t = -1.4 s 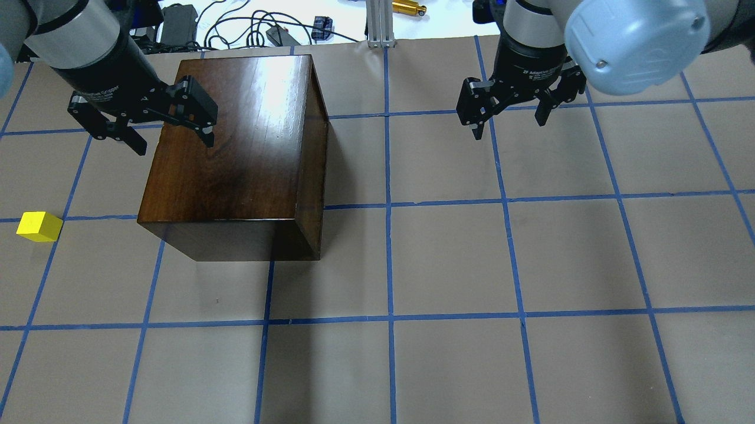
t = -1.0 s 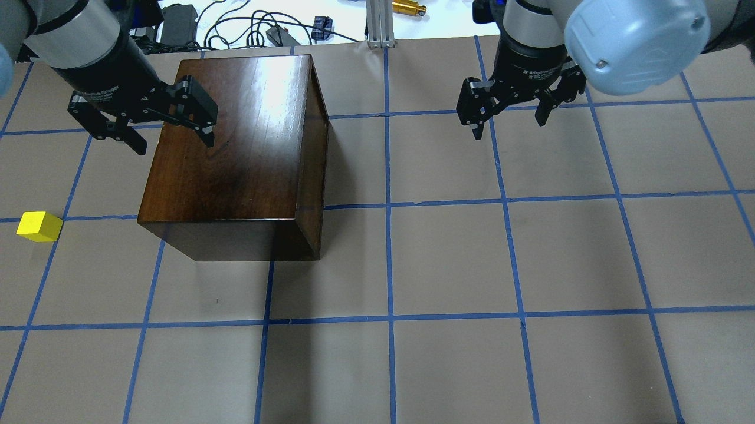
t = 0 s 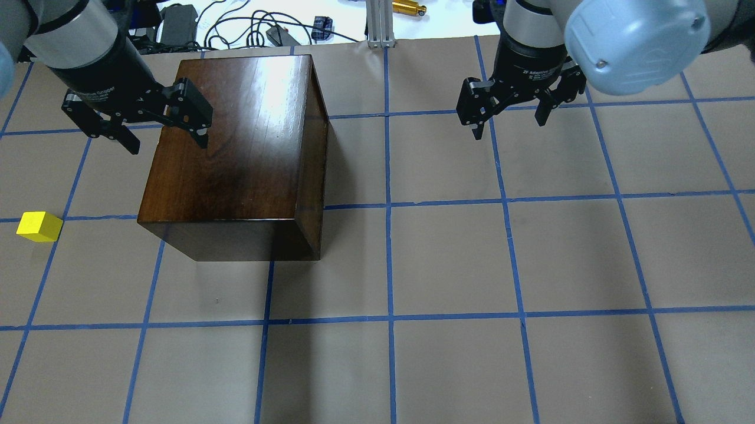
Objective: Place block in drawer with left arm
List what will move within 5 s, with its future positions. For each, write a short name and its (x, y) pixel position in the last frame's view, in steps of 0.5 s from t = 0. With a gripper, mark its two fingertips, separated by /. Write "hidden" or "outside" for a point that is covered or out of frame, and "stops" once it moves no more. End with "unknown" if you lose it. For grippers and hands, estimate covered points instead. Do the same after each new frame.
robot's left gripper: (141, 149)/(204, 143) (131, 149)/(192, 143) (66, 163)/(123, 157) (12, 179)/(63, 173) outside/(40, 177) (34, 168)/(70, 161) (83, 154)/(116, 151) (112, 150)/(144, 149) (126, 150)/(158, 148) (135, 156)/(166, 154) (137, 158)/(168, 156)

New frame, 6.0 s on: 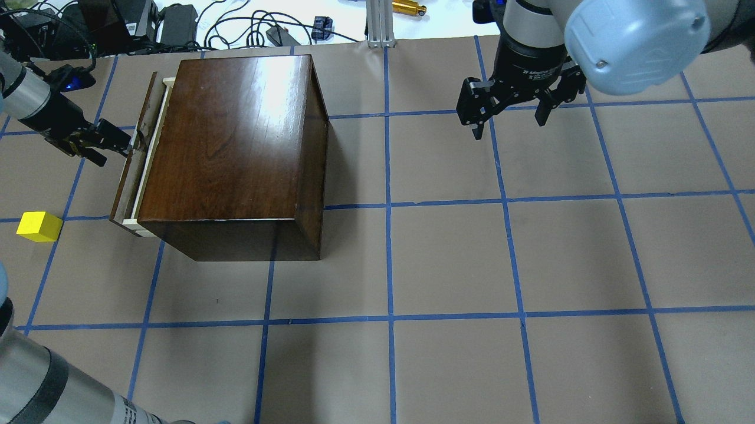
wooden drawer with metal handle: (178, 155) (162, 156) (150, 157) stops
robot's left gripper: (108, 163)/(139, 160) (89, 170)/(120, 164) (72, 176)/(105, 170) (62, 173)/(96, 167) (35, 166)/(74, 161) outside/(39, 149) outside/(23, 157) (41, 151)/(103, 140) (136, 137)/(197, 127) (169, 118)/(228, 112) (171, 116)/(230, 110)

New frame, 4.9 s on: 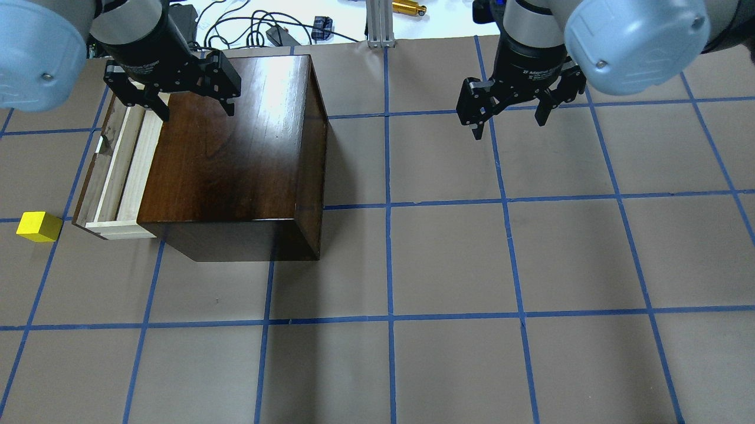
robot's left gripper: (171, 116)/(230, 110) (162, 113)/(222, 109) (89, 113)/(149, 114) (14, 129)/(69, 136) outside outside outside (9, 197)/(2, 236) (30, 202)/(17, 241) (45, 211)/(34, 249) (48, 213)/(37, 251)

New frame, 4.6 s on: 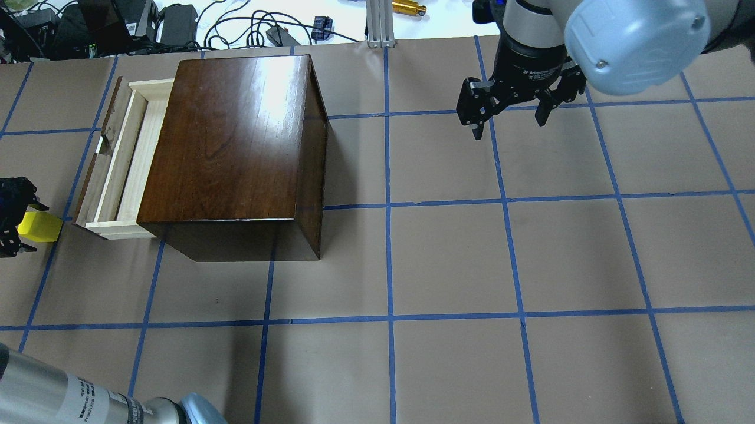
yellow block: (39, 226) (39, 228) (39, 230) (39, 232) (38, 232) (38, 231) (38, 231) (30, 225) (11, 208) (7, 169) (44, 133)
robot's left gripper: (46, 212)/(35, 250) (48, 214)/(37, 251) (48, 219)/(38, 254) (48, 220)/(39, 252) (46, 224)/(40, 246) (46, 224)/(40, 245) (46, 224)/(40, 245) (44, 222)/(38, 243) (17, 203)/(10, 226) (0, 159)/outside (52, 129)/(44, 154)

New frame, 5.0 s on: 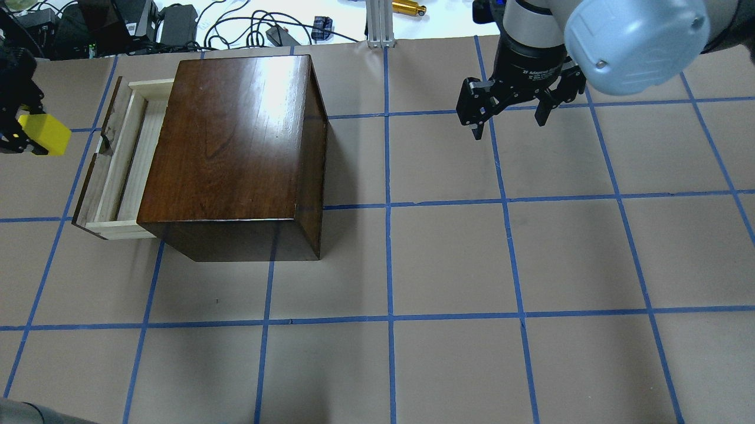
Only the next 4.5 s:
yellow block: (45, 133) (119, 133) (138, 144) (140, 150) stops
robot's left gripper: (53, 129)/(45, 153) (127, 128)/(120, 151) (145, 140)/(139, 162) (145, 139)/(139, 163) (121, 116)/(109, 157) (82, 117)/(78, 162) (72, 128)/(102, 162) (121, 121)/(174, 142) (170, 134)/(232, 136) (191, 140)/(251, 132)

